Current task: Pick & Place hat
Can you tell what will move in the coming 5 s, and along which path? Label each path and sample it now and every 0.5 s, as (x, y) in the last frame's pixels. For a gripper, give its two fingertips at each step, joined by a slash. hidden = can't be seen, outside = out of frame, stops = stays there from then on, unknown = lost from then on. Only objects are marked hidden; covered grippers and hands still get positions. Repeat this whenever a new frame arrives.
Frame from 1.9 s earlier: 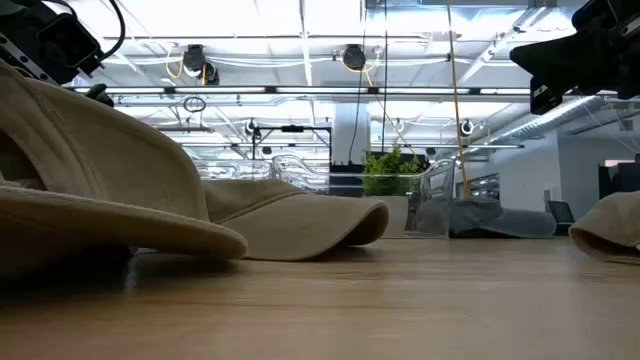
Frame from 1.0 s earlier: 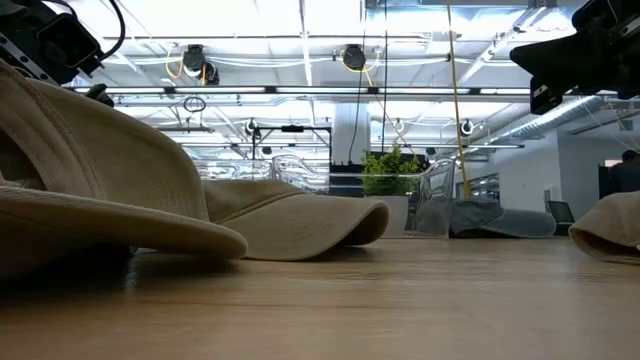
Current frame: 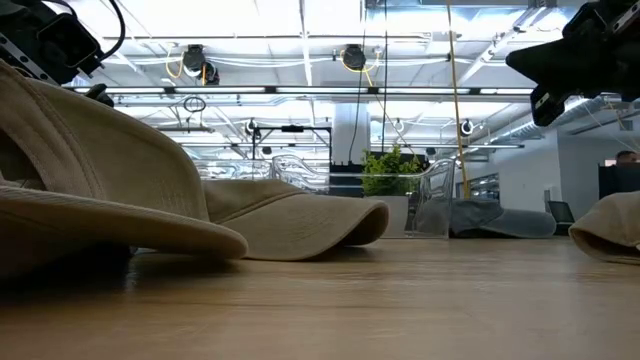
right gripper: (509, 55)/(506, 62) (525, 28)/(499, 64) outside outside outside outside outside outside outside outside outside

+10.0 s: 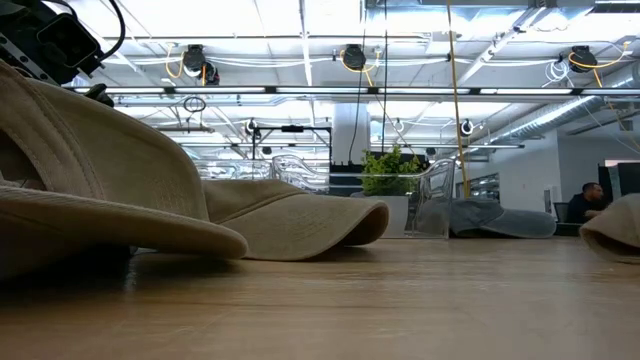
tan baseball cap: (624, 229) (622, 232) (621, 232) (610, 203) (507, 121) (404, 66) (351, 35) (330, 8) (322, 5) (323, 8) (326, 10)
left gripper: (120, 118)/(106, 122) (120, 118)/(106, 122) (120, 118)/(106, 122) (120, 118)/(106, 122) (120, 118)/(106, 122) (120, 118)/(106, 122) (120, 118)/(106, 122) (120, 118)/(106, 122) (120, 118)/(106, 122) (129, 100)/(99, 90) (140, 76)/(90, 47)
right gripper: outside outside outside outside (492, 42)/(498, 46) (430, 27)/(436, 31) (390, 8)/(396, 12) outside outside outside outside

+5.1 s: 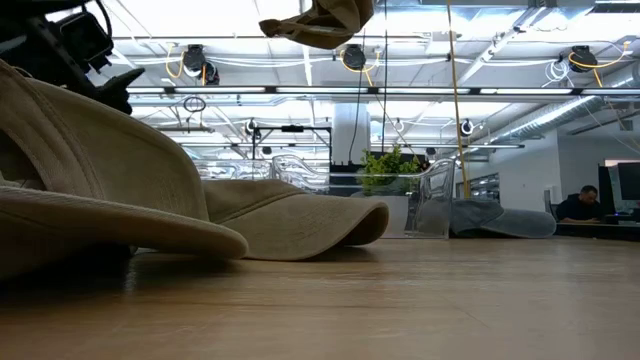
tan baseball cap: (326, 9) (325, 9) (326, 8) (333, 6) (343, 4) (348, 4) (347, 4) (348, 3) (354, 2) hidden (320, 2)

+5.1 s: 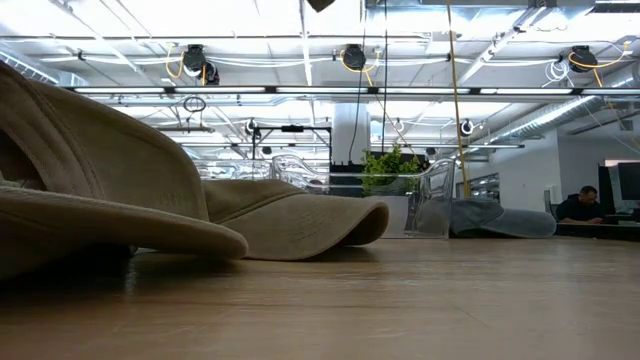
tan baseball cap: (320, 2) (327, 1) hidden hidden hidden hidden (381, 3) (388, 22) (382, 57) (391, 103) (400, 151)
right gripper: outside outside outside outside outside outside outside outside outside (382, 41)/(388, 44) (395, 91)/(401, 94)

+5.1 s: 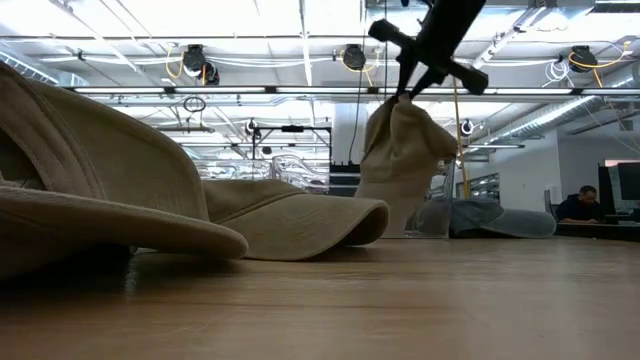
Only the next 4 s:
tan baseball cap: (402, 161) (406, 165) (393, 166) (376, 176) (394, 177) stops
right gripper: (397, 101)/(403, 104) (405, 107)/(411, 110) (390, 107)/(396, 110) (399, 130)/(405, 135) (420, 126)/(429, 135) (415, 105)/(433, 122) (398, 55)/(418, 77) (391, 9)/(404, 31) outside

